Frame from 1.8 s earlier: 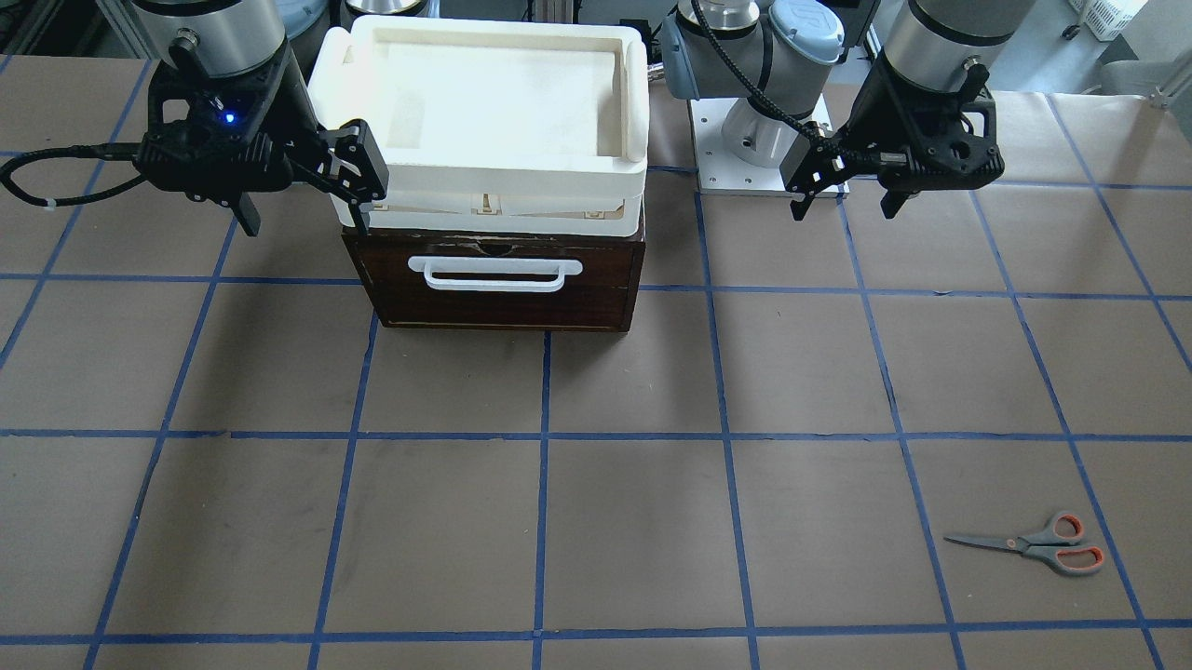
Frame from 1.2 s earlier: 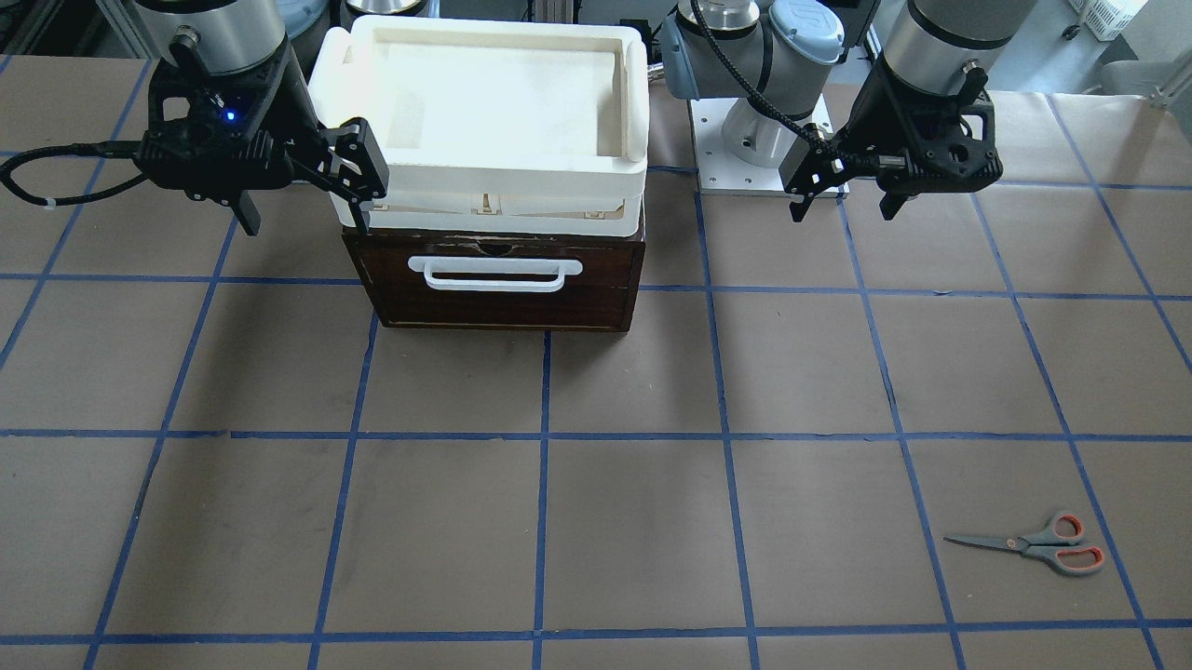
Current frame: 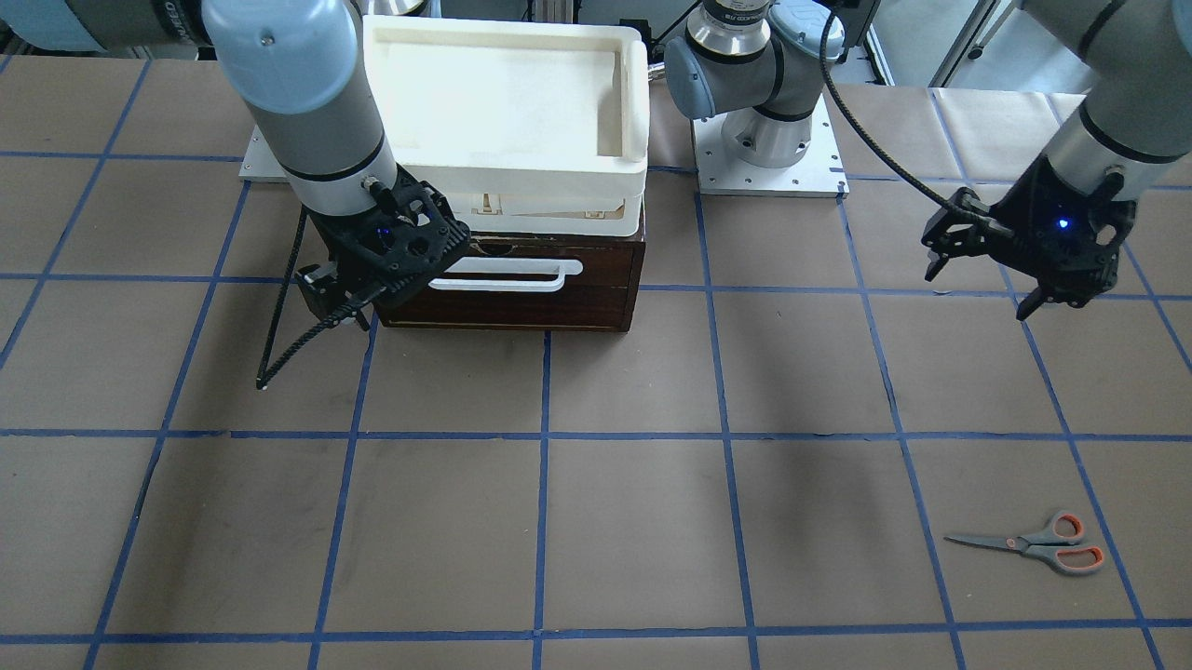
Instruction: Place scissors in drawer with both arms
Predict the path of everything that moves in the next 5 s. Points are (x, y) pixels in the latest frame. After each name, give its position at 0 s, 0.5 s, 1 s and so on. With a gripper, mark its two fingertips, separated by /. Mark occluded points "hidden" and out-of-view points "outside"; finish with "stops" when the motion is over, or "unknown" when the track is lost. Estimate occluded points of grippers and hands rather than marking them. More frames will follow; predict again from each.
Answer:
robot's left gripper: (1006, 313)/(924, 278) (1042, 380)/(970, 330) (1050, 454)/(991, 394) (1049, 515)/(1002, 450) (1054, 542)/(1016, 477) (1052, 558)/(1019, 495) (1046, 565)/(1016, 503) (1040, 572)/(1012, 509) (1031, 570)/(1008, 517) (1024, 561)/(1012, 533) (1026, 559)/(1016, 532)
robot's right gripper: (434, 266)/(366, 318) (463, 293)/(419, 357) (503, 279)/(473, 347) (509, 289)/(498, 360) (508, 289)/(501, 359) (502, 271)/(492, 341) (498, 264)/(486, 334) stops

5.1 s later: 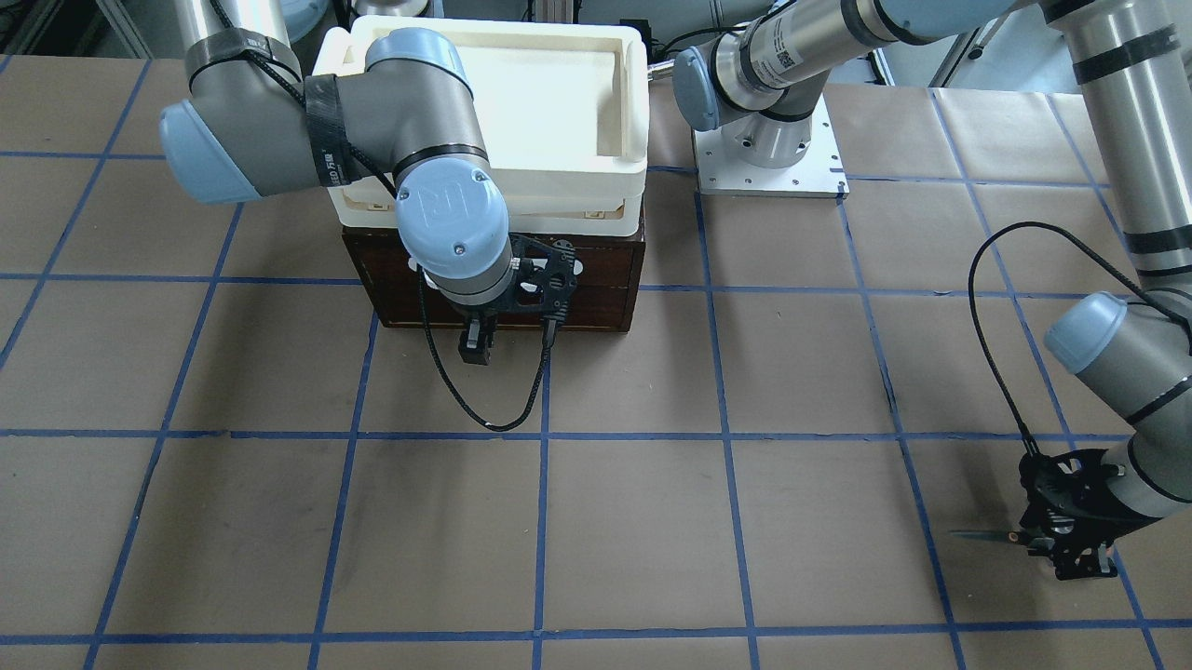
grey and orange scissors: (1041, 540) (1037, 499) (1032, 458) (1029, 435) stops
wooden drawer with white handle: (495, 257) (495, 257) (495, 257) (495, 257) (495, 257) (495, 257) (495, 257) (495, 261) (495, 269) (495, 279) (494, 289)
robot's left gripper: (1026, 556)/(1016, 529) (1027, 519)/(1018, 490) (1024, 474)/(1016, 444) (1023, 453)/(1016, 422) stops
robot's right gripper: (497, 266)/(484, 335) (500, 272)/(486, 342) (496, 268)/(483, 337) (494, 269)/(481, 338) (494, 275)/(482, 343) (495, 277)/(483, 345) (497, 286)/(485, 355) (496, 298)/(484, 367) (498, 319)/(488, 389) (500, 344)/(491, 414) (501, 355)/(491, 426)

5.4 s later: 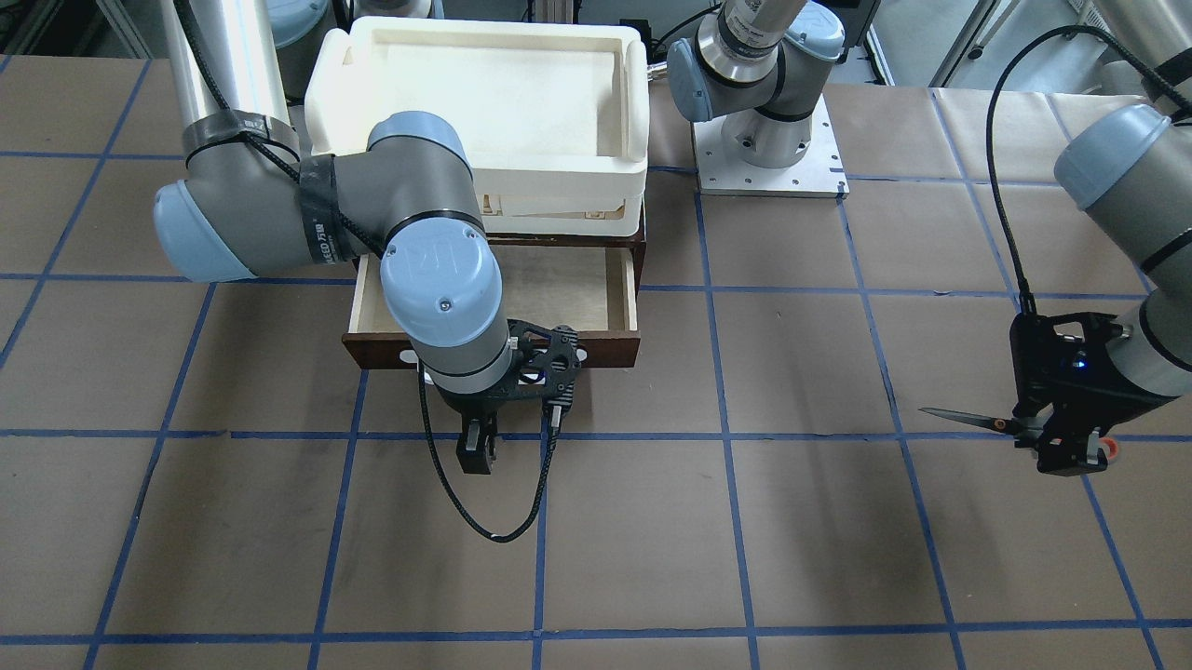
grey and orange scissors: (1024, 430) (1024, 430) (1023, 430) (1020, 430) (1016, 430) (1009, 433) (983, 433) (872, 423) (761, 412) (695, 382) (630, 352)
wooden drawer with white handle: (494, 298) (491, 311) (490, 319) stops
robot's left gripper: (1014, 449)/(1010, 419) (1014, 449)/(1010, 419) (1012, 450)/(1008, 420) (1008, 449)/(1005, 419) (1004, 449)/(1001, 419) (1003, 450)/(999, 420) (984, 453)/(982, 423) (893, 454)/(895, 424) (738, 428)/(745, 399) (629, 377)/(640, 351) (572, 340)/(584, 315)
robot's right gripper: (496, 375)/(486, 448) (488, 392)/(476, 466) (490, 411)/(478, 487) (492, 422)/(480, 498) (493, 412)/(477, 488) (492, 381)/(460, 456) (420, 317)/(348, 381) (385, 206)/(284, 233) (375, 181)/(272, 187) (369, 171)/(266, 175) (351, 173)/(249, 174)

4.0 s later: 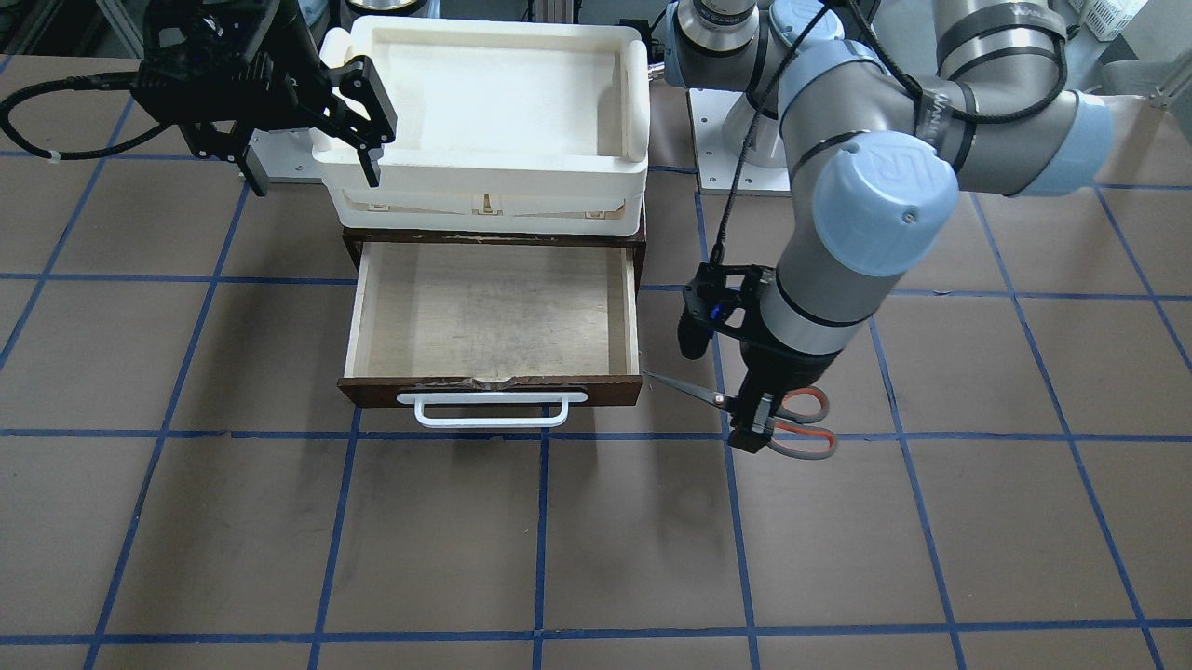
grey and orange scissors: (758, 411) (693, 381) (628, 351) (563, 321) (556, 325) (552, 330) stops
robot's left gripper: (734, 426)/(741, 397) (627, 376)/(638, 349) (571, 340)/(583, 315) (546, 328)/(559, 304) (541, 324)/(554, 301) (536, 320)/(549, 297) (531, 327)/(552, 282) (537, 325)/(544, 276) (617, 323)/(574, 280) (774, 327)/(681, 301) (880, 324)/(789, 317)
robot's right gripper: (375, 180)/(272, 186) (369, 171)/(266, 175) (351, 173)/(249, 174) (349, 173)/(247, 174) (351, 174)/(250, 175) (351, 175)/(250, 176) (338, 176)/(235, 174) (311, 178)/(204, 175) (316, 179)/(211, 181) (317, 176)/(212, 179) (308, 174)/(201, 178)

